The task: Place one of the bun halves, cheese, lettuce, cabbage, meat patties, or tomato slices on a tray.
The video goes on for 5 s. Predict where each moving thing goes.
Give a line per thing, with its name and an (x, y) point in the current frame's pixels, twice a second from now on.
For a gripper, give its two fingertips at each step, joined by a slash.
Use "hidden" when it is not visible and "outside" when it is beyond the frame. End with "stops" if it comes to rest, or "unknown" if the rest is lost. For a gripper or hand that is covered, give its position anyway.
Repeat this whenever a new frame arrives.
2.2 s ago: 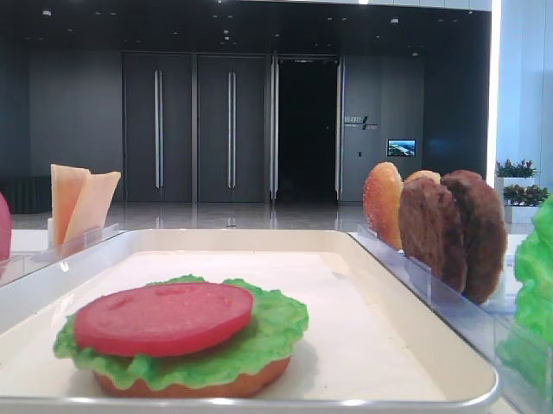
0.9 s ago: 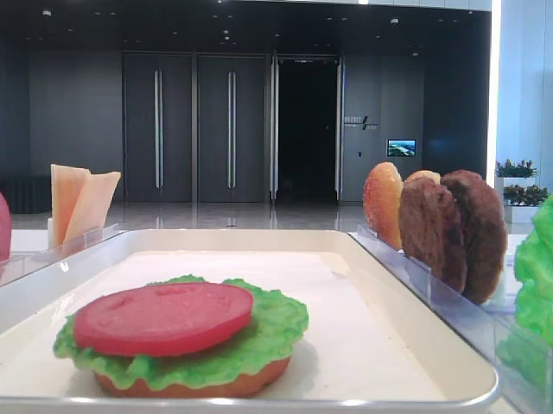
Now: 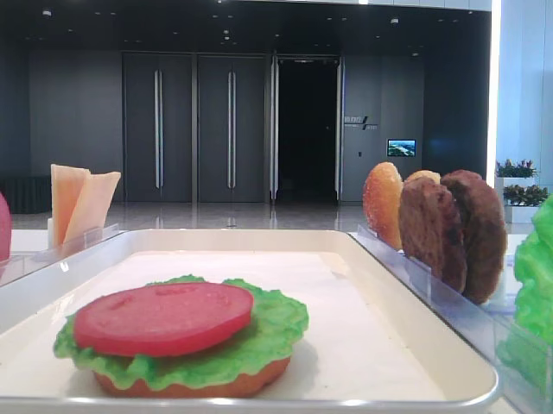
robot's right gripper: outside outside outside outside outside outside (478, 54)/outside (363, 81)/(447, 106) (352, 153)/(432, 170) (362, 166)/(439, 178) (366, 186)/(441, 196)

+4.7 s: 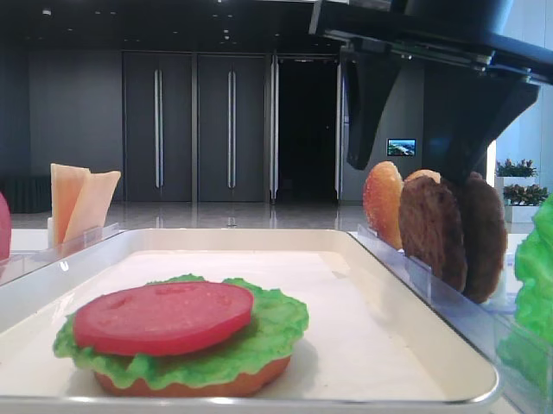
brown meat patty: (433, 236) (433, 236) (435, 237) (437, 237) (399, 158) (352, 59) (252, 73) (139, 115) (88, 166) (119, 211) (129, 222)
robot's right gripper: (364, 175)/(440, 186) (369, 195)/(443, 204) (393, 208)/(448, 211) (418, 226)/(442, 227) (427, 154)/(448, 156) (359, 4)/(382, 15) outside/(249, 20) (108, 23)/(137, 54) (89, 135)/(113, 160) (125, 181)/(146, 205) (151, 184)/(169, 207)

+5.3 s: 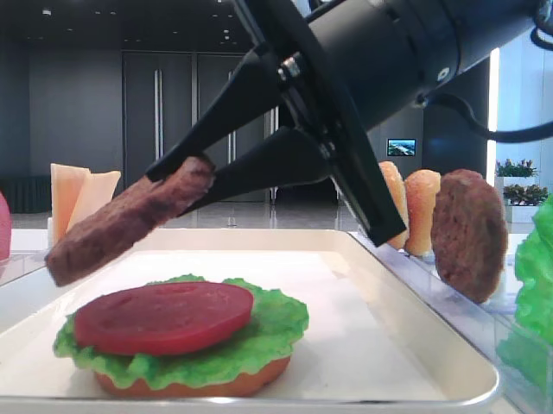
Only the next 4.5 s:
brown meat patty: (130, 221) (139, 246) (148, 272) (158, 297) stops
robot's right gripper: (145, 186)/(163, 210) (145, 218)/(164, 243) (148, 220)/(195, 276) (229, 149)/(286, 206) (423, 70)/(478, 109) outside stops

